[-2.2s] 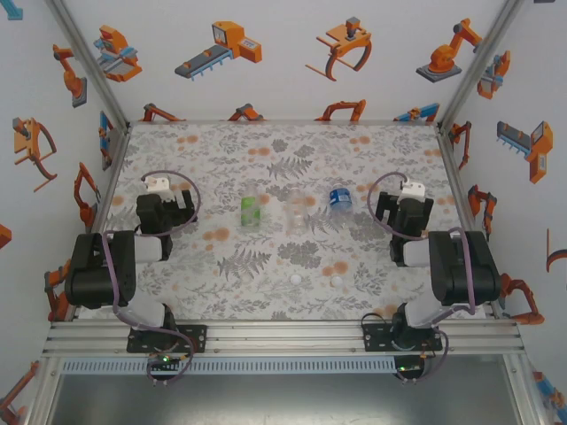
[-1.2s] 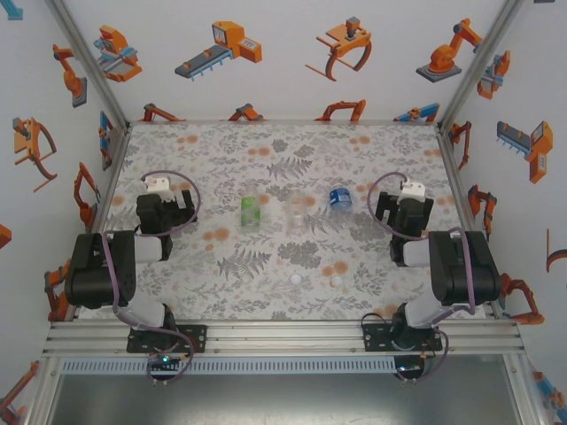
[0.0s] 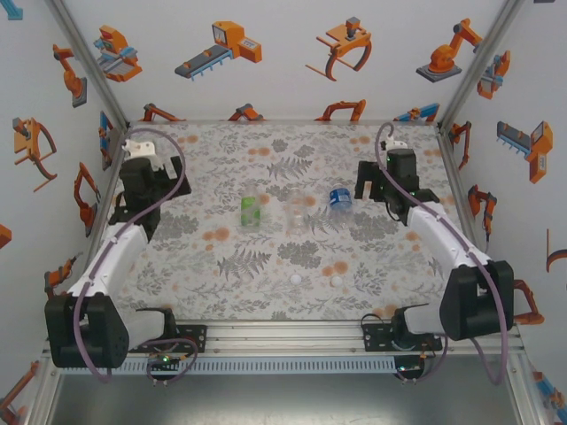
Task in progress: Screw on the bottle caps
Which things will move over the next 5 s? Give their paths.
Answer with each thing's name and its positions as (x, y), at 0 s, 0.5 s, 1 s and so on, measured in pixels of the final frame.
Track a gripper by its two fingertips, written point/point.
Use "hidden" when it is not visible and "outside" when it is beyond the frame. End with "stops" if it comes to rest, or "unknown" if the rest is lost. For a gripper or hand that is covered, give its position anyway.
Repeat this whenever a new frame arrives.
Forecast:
blue-labeled plastic bottle: (340, 205) (340, 205) (340, 204) (339, 204) (332, 193) (320, 174) (293, 160) (282, 155) (277, 154) (275, 154) (266, 155)
robot's left gripper: (149, 170)/(181, 164) (164, 176)/(194, 174) (167, 179)/(197, 178) (169, 180)/(199, 178) (178, 180)/(205, 177) (214, 155)/(235, 158) (263, 148)/(272, 174) (279, 147)/(284, 182) (282, 147)/(287, 174) (283, 150)/(287, 172) (284, 151)/(287, 171)
robot's right gripper: (360, 174)/(387, 176) (338, 184)/(361, 185) (330, 184)/(349, 185) (329, 188)/(346, 187) (330, 181)/(347, 182) (314, 147)/(329, 147) (293, 135)/(304, 127) (285, 138)/(296, 124) (280, 142)/(292, 124) stops

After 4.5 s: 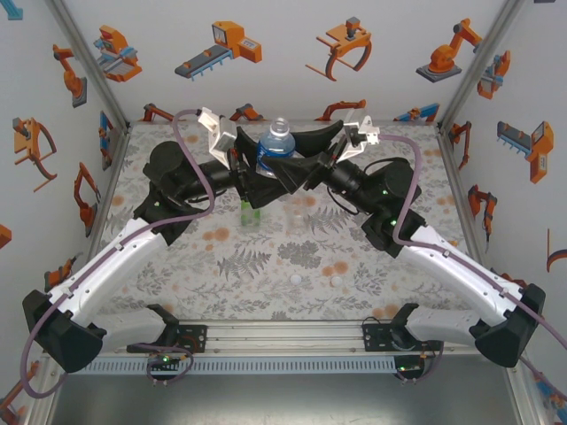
blue-labeled plastic bottle: (275, 154) (266, 155) (258, 156) (243, 161) (235, 165) (235, 166) (236, 166) (236, 166) (238, 167) (240, 171) (243, 173)
white and blue bottle cap: (337, 281) (337, 281) (337, 281) (337, 281) (337, 281) (337, 281) (337, 281) (337, 281) hidden (316, 259) (316, 259)
robot's left gripper: (283, 150)/(287, 172) (284, 151)/(287, 171) (264, 150)/(271, 168) (241, 149)/(250, 166) (241, 166)/(248, 183) (241, 162)/(249, 180) (240, 161)/(248, 177) (241, 161)/(249, 177) (241, 162)/(250, 178) (244, 165)/(252, 181) (246, 169)/(255, 185)
robot's right gripper: (278, 142)/(290, 124) (277, 142)/(289, 124) (288, 146)/(308, 127) (299, 175)/(324, 170) (317, 236)/(339, 236) (333, 262)/(349, 264) (331, 265)/(344, 267) (333, 267)/(344, 268) (328, 258)/(338, 259) (312, 243)/(322, 242) (309, 246)/(322, 245)

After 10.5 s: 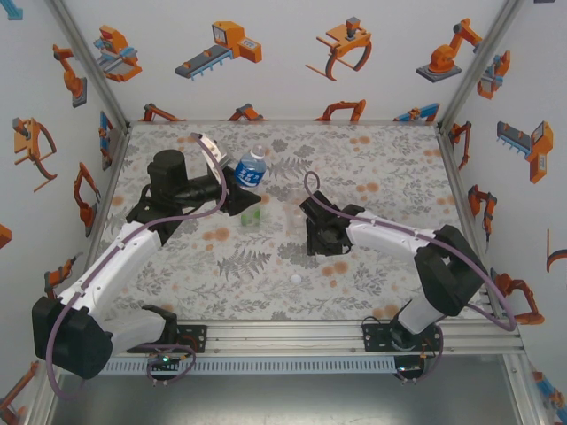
robot's right gripper: (311, 239)/(325, 240) (312, 243)/(326, 243) (315, 239)/(328, 239) (316, 242)/(330, 242) (317, 241)/(330, 242) (317, 241)/(329, 242) (317, 241)/(329, 241) (316, 242)/(329, 243) (317, 245)/(326, 245) (312, 239)/(317, 241) (329, 242)/(338, 248)

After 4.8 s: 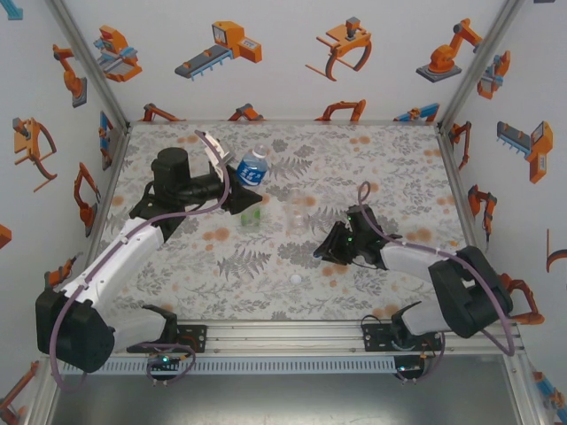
blue-labeled plastic bottle: (251, 174) (251, 174) (251, 174) (252, 174) (252, 174) (253, 175) (253, 175) (253, 175) (254, 179) (255, 183) (264, 217)
white and blue bottle cap: (317, 257) (317, 256) (318, 256) (318, 256) hidden hidden hidden hidden hidden hidden (313, 220)
robot's left gripper: (253, 171)/(261, 185) (253, 171)/(262, 185) (253, 171)/(262, 184) (254, 172)/(262, 185) (254, 172)/(262, 185) (255, 172)/(263, 186) (255, 173)/(264, 187) (255, 174)/(263, 187) (255, 173)/(264, 187) (257, 179)/(264, 195) (273, 216)/(273, 238)
robot's right gripper: (322, 241)/(329, 246) (330, 231)/(344, 237) (311, 239)/(324, 238) (309, 240)/(321, 239) (310, 242)/(321, 241) (310, 244)/(322, 242) (310, 244)/(322, 242) (311, 243)/(322, 242) (311, 241)/(321, 240) (306, 224)/(316, 221) (306, 213)/(314, 204)

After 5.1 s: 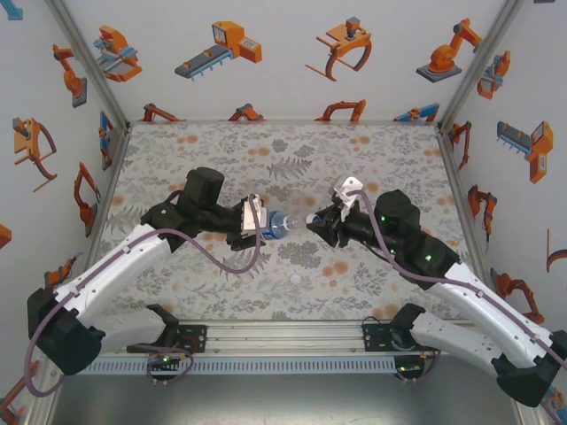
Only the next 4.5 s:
blue-labeled plastic bottle: (266, 224) (268, 228) (271, 233) (271, 234) (269, 236) (265, 229) (265, 225) (267, 225) (270, 225) (273, 226)
white and blue bottle cap: (313, 220) (307, 227) (300, 234) (299, 236) (296, 238) (291, 231) (291, 223) (295, 222) (298, 224) (301, 226)
robot's left gripper: (274, 218)/(273, 240) (279, 224)/(277, 246) (280, 226)/(277, 247) (279, 230)/(275, 252) (280, 234)/(275, 255) (275, 222)/(273, 243) (273, 217)/(273, 237) (275, 215)/(275, 236) (278, 217)/(278, 237) (281, 219)/(280, 240)
robot's right gripper: (306, 215)/(313, 204) (299, 230)/(302, 217) (296, 234)/(298, 220) (292, 242)/(292, 228) (293, 249)/(292, 233) (287, 217)/(294, 210) (302, 205)/(308, 212) (305, 203)/(311, 210) (302, 201)/(312, 209) (309, 192)/(325, 194)

